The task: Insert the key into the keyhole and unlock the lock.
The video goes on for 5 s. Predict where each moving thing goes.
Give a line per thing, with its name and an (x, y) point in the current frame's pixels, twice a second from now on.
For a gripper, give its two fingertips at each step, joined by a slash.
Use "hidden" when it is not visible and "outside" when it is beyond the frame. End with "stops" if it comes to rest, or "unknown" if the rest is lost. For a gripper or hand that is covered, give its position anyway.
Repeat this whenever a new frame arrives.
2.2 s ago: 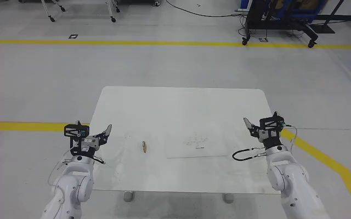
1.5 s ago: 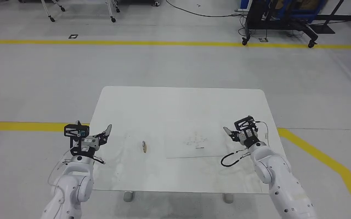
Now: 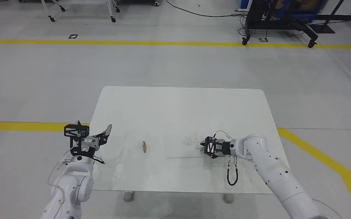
small silver key: (200, 147) (201, 145) (202, 145) (196, 138) (191, 142) (188, 140) (180, 144) (176, 144) (176, 143) (178, 141) (180, 136)
robot's left gripper: (79, 122)/(114, 126) (79, 122)/(114, 126) (79, 122)/(114, 126) (79, 122)/(114, 126) (123, 118)/(148, 131) (147, 121)/(165, 132) (163, 132)/(163, 142) (172, 136)/(173, 143) (176, 138)/(177, 144) (177, 141)/(177, 142) (177, 134)/(178, 134)
robot's right gripper: (200, 152)/(201, 144) (202, 146)/(202, 146) (203, 146)/(203, 146) (196, 139)/(196, 139) (191, 143)/(191, 143) (192, 140)/(192, 140) (179, 146)/(179, 145) (178, 144)/(178, 144) (177, 143)/(177, 143) (178, 142)/(178, 142) (183, 147)/(183, 129)

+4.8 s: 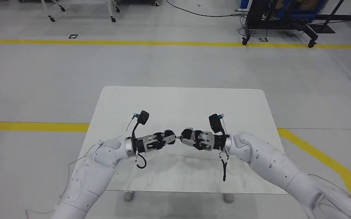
small silver key: (179, 137) (181, 135) (181, 137) (183, 137) (187, 135) stops
robot's left gripper: (176, 137)/(176, 137) (179, 135)/(179, 135) (180, 137)/(180, 137) (180, 138)/(180, 138) (175, 131)/(178, 141) (153, 124)/(169, 142) (134, 136)/(160, 151) (139, 140)/(154, 148) (137, 142)/(150, 148) (144, 145)/(145, 145) (144, 143)/(145, 143)
robot's right gripper: (181, 141)/(181, 133) (184, 145)/(184, 131) (181, 143)/(181, 134) (182, 137)/(182, 137) (188, 134)/(188, 134) stops

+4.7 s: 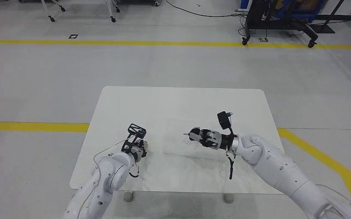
small silver key: (189, 134) (189, 134) (189, 134) (189, 134) (189, 134) (189, 134) (189, 134) (185, 128) (181, 121) (178, 119) (175, 120)
brass padlock: (145, 146) (144, 145) (143, 145) (143, 144) (142, 142) (152, 134) (159, 128) (163, 132) (168, 134) (169, 128) (168, 127)
robot's left gripper: (144, 145)/(145, 145) (145, 144)/(146, 144) (142, 141)/(149, 144) (142, 142)/(143, 143) (142, 143)/(142, 143) (153, 129)/(153, 130) (154, 127)/(154, 127) (161, 133)/(161, 133) (165, 134)/(165, 134) (162, 125)/(162, 125) (165, 126)/(164, 126)
robot's right gripper: (188, 134)/(188, 134) (188, 134)/(188, 134) (188, 134)/(188, 134) (188, 134)/(188, 134) (188, 134)/(188, 134) (188, 134)/(188, 134) (188, 134)/(188, 134) (180, 127)/(180, 127) (180, 120)/(180, 120) (182, 119)/(182, 118) (176, 120)/(176, 120)

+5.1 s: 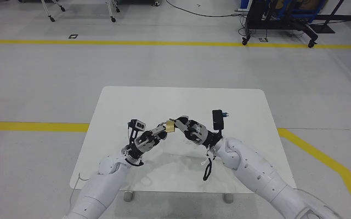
small silver key: (174, 120) (173, 119) (173, 119) (173, 119) (169, 121) (172, 121) (177, 125) (181, 130) (186, 136) stops
brass padlock: (168, 126) (168, 127) (169, 129) (171, 131) (164, 138) (163, 140) (167, 136) (173, 131) (177, 127) (179, 127) (181, 128)
robot's left gripper: (165, 127)/(164, 127) (166, 129)/(166, 129) (170, 134)/(170, 134) (168, 131)/(168, 131) (167, 131)/(167, 131) (168, 132)/(168, 132) (179, 123)/(179, 123) (179, 121)/(179, 121) (180, 125)/(180, 125) (182, 124)/(182, 123) (184, 125)/(184, 125)
robot's right gripper: (175, 120)/(175, 120) (174, 119)/(174, 119) (178, 114)/(178, 114) (174, 117)/(174, 117) (169, 122)/(169, 122) (173, 121)/(173, 121) (183, 125)/(184, 125) (184, 124)/(184, 124) (186, 136)/(186, 136) (185, 138)/(185, 138) (190, 134)/(190, 134)

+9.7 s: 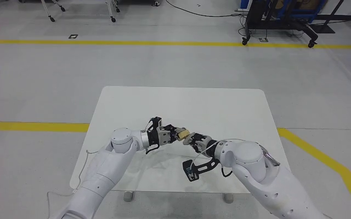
small silver key: (186, 138) (185, 136) (183, 133) (182, 131) (180, 127) (183, 131) (183, 131) (182, 125) stops
brass padlock: (183, 133) (181, 131) (179, 128) (178, 126) (176, 120) (179, 124) (180, 125) (178, 119) stops
robot's left gripper: (186, 131)/(186, 130) (186, 131)/(186, 131) (186, 130)/(186, 130) (182, 122)/(182, 122) (179, 115)/(179, 115) (181, 118)/(181, 118) (183, 121)/(183, 121) (180, 114)/(180, 113) stops
robot's right gripper: (186, 139)/(185, 139) (185, 139)/(185, 139) (188, 142)/(184, 131) (193, 150)/(185, 121) (184, 164)/(184, 129) (182, 145)/(182, 144) (180, 137)/(180, 137) (185, 137)/(188, 121) (181, 131)/(183, 121) (181, 125)/(181, 125) (182, 123)/(182, 122)

